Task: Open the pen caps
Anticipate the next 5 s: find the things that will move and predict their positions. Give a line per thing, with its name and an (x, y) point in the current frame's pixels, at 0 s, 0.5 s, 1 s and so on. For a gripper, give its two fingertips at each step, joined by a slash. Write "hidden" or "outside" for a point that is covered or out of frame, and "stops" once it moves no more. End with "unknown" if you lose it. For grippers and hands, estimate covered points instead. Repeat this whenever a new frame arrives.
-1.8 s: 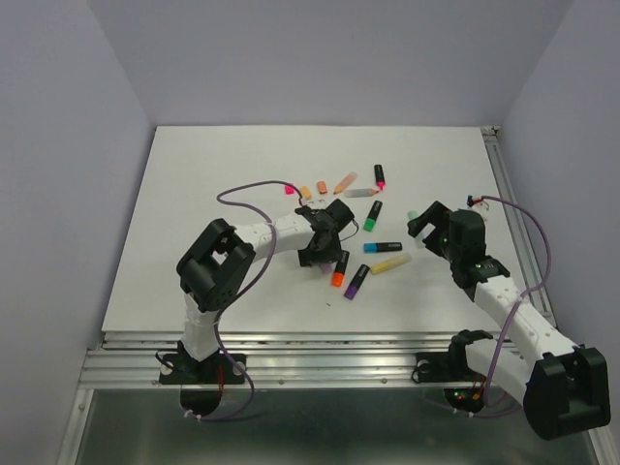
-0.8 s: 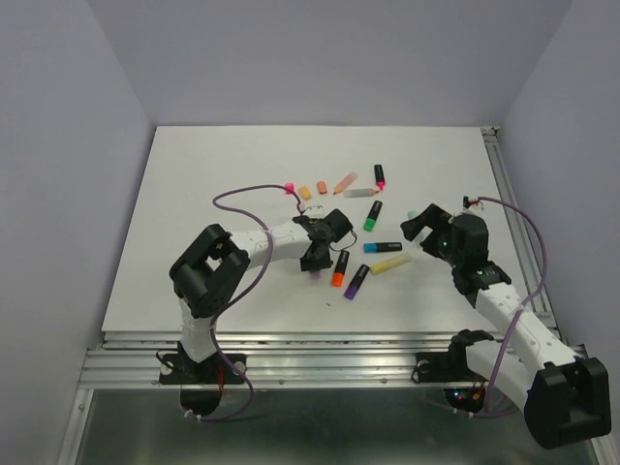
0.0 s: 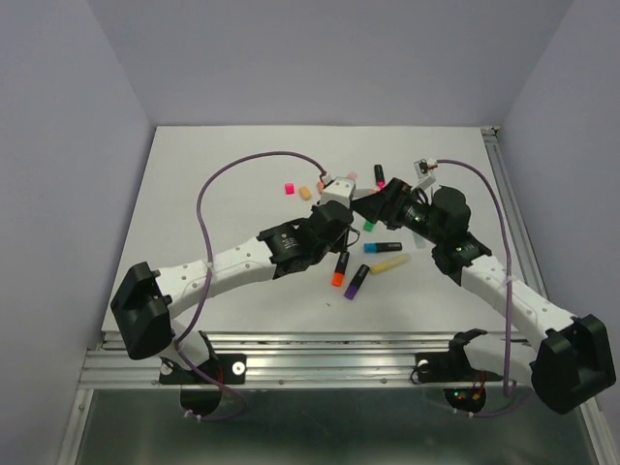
pastel purple highlighter: hidden hidden (361, 213) (381, 187) (394, 177) (394, 182) (395, 183) (390, 181) stops
robot's left gripper: (336, 230)/(345, 232) (347, 235)/(356, 238) (348, 234)/(356, 237) (335, 315)/(343, 319) (304, 214)/(312, 213) (290, 194)/(298, 193) (288, 199)/(295, 199) (288, 197)/(299, 197) (286, 203)/(315, 203) (317, 261)/(347, 268) (322, 270)/(349, 275)
robot's right gripper: (349, 202)/(364, 207) (336, 208)/(346, 211) (345, 203)/(349, 204) (404, 145)/(408, 147) (392, 155)/(396, 157) (393, 173)/(397, 174) (389, 173)/(393, 174) (384, 170)/(399, 173) (397, 158)/(425, 167) (402, 229)/(427, 240) (404, 224)/(428, 234)

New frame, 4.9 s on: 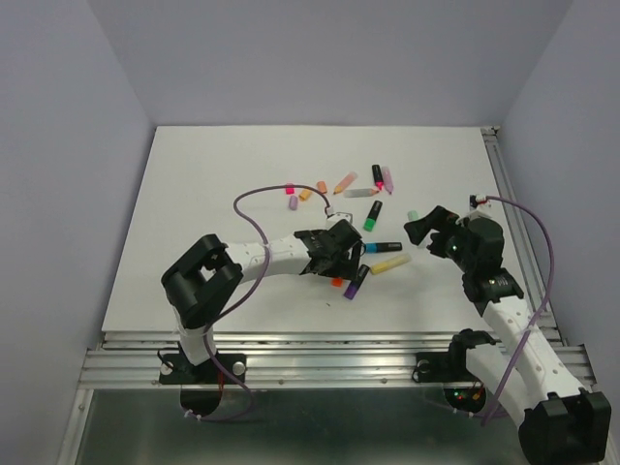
black highlighter with orange tip: (341, 266) hidden hidden hidden hidden hidden hidden hidden (386, 175) (396, 182) (400, 184)
bright orange cap: (337, 280) (337, 281) (336, 282) (336, 282) hidden hidden hidden hidden hidden hidden (296, 206)
robot's left gripper: (321, 269)/(350, 274) (322, 273)/(346, 277) (331, 276)/(345, 280) (329, 277)/(337, 279) (337, 246)/(346, 248) (341, 245)/(350, 247) (343, 238)/(352, 240) (338, 279)/(346, 282) (326, 292)/(334, 293) (297, 218)/(305, 217) (294, 200)/(302, 199)
robot's right gripper: (404, 224)/(428, 233) (403, 225)/(427, 235) (405, 226)/(430, 237) (399, 228)/(422, 238) (375, 214)/(392, 224) (341, 206)/(360, 214) (335, 219)/(339, 220) (352, 190)/(356, 191) (380, 157)/(384, 158) (397, 171)/(400, 173) (398, 178)/(402, 179)

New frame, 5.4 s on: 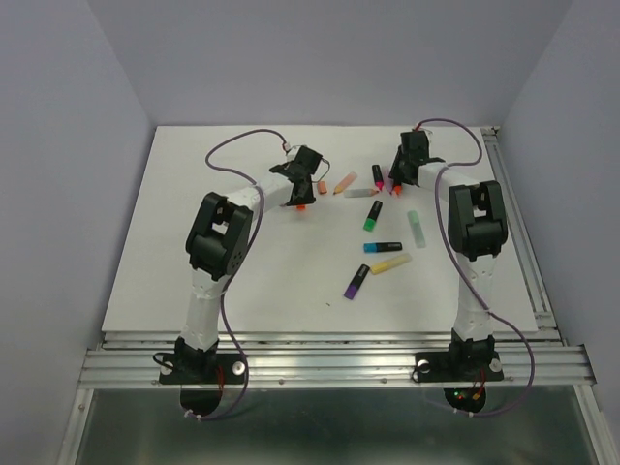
black highlighter with purple tip: (357, 280) (357, 280) (357, 280) hidden hidden hidden hidden hidden hidden (356, 221) (371, 181)
robot's left gripper: (297, 203)/(305, 202) (291, 202)/(319, 200) (327, 246)/(357, 255) (338, 280)/(365, 293) (343, 287)/(361, 298) (351, 290)/(354, 292) (336, 284)/(343, 288) (342, 268)/(350, 271) (348, 258)/(356, 261) (337, 277)/(346, 280) (323, 286)/(332, 288)
robot's right gripper: (395, 175)/(404, 178) (398, 157)/(424, 167) (425, 202)/(450, 220) (418, 222)/(440, 240) (420, 226)/(442, 247) (421, 228)/(443, 250) (391, 228)/(411, 242) (357, 235)/(376, 244) (344, 239)/(349, 241) (350, 207)/(353, 208) (372, 165)/(376, 166)

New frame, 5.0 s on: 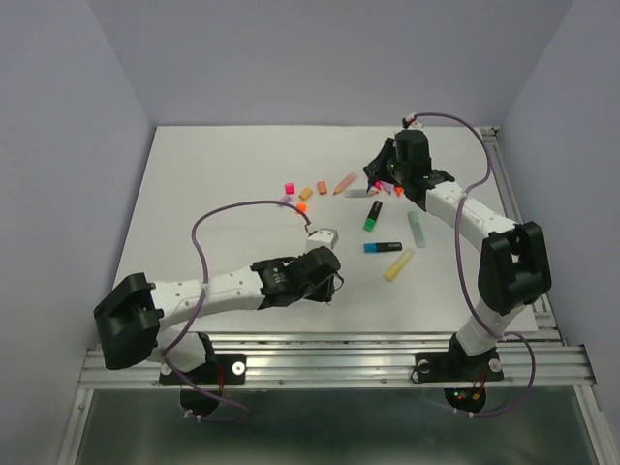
black highlighter with purple tip: (371, 181) (390, 186) (392, 193) stops
black highlighter with green tip: (373, 214) (373, 214) (373, 214) (373, 214) (373, 214) (373, 214) hidden hidden (360, 221) (361, 228) hidden
robot's left gripper: (323, 286)/(332, 288) (304, 218)/(313, 218) (305, 205)/(314, 204) (302, 206)/(330, 205) (341, 206)/(369, 215) (355, 212)/(379, 223) (361, 220)/(371, 226) (360, 227)/(367, 231) (346, 235)/(355, 238) (352, 245)/(361, 248) (358, 246)/(367, 249)
robot's right gripper: (372, 165)/(376, 166) (389, 176)/(393, 177) (389, 180)/(399, 182) (386, 168)/(411, 174) (404, 203)/(431, 219) (424, 210)/(448, 232) (424, 214)/(448, 236) (423, 214)/(447, 236) (375, 222)/(396, 234) (351, 225)/(369, 235) (348, 231)/(356, 234)

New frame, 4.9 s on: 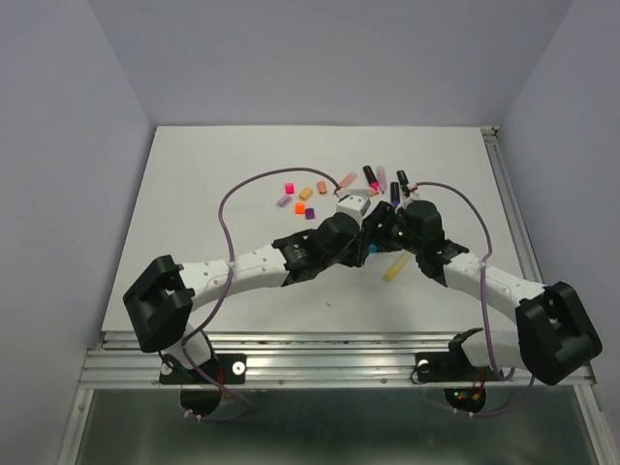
black highlighter with green tip: hidden hidden hidden hidden hidden hidden (377, 154) (395, 154) (401, 175) (401, 192) (400, 193)
green cap: hidden hidden hidden (362, 239) (360, 233) hidden (353, 271) (326, 231) hidden hidden (312, 218)
robot's left gripper: (358, 247)/(368, 249) (358, 247)/(367, 250) (345, 238)/(371, 249) (364, 243)/(381, 258) (370, 241)/(378, 247) (370, 241)/(374, 243) (362, 276)/(364, 278) (334, 236)/(337, 236) (312, 206)/(317, 206) (309, 212)/(314, 211) (306, 218)/(323, 217)
robot's right gripper: (347, 230)/(359, 236) (348, 230)/(351, 231) (343, 228)/(345, 229) (339, 222)/(340, 222) (338, 216)/(339, 216) (338, 214)/(339, 213) (359, 140)/(362, 141) (388, 138)/(391, 140) (396, 166)/(400, 168) (401, 181)/(405, 182) (399, 183)/(407, 186)

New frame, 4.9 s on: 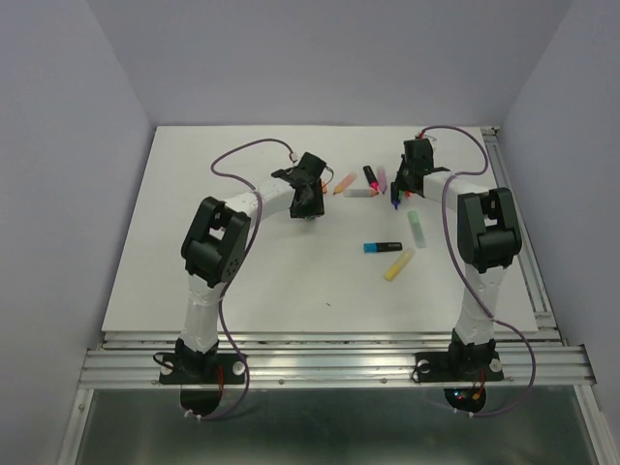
green cap: (311, 215) (316, 231) (318, 237) (318, 237) (318, 237) (318, 237) hidden hidden hidden hidden hidden
black highlighter with blue cap: (383, 247) (383, 247) (383, 247) (383, 247) (383, 247) (382, 242) (368, 241) (367, 231) stops
robot's left gripper: (305, 217)/(319, 215) (307, 215)/(335, 213) (331, 219)/(357, 229) (363, 231)/(381, 250) (368, 236)/(381, 254) (371, 244)/(375, 249) (355, 249)/(361, 254) (358, 229)/(365, 233) (363, 237)/(369, 241) (365, 240)/(371, 243) (351, 233)/(373, 250)
robot's right gripper: (400, 183)/(406, 184) (395, 176)/(411, 181) (392, 183)/(419, 194) (404, 204)/(430, 219) (403, 209)/(428, 222) (402, 211)/(428, 222) (401, 214)/(427, 226) (384, 211)/(398, 222) (359, 221)/(375, 230) (359, 217)/(362, 218) (352, 221)/(354, 221)

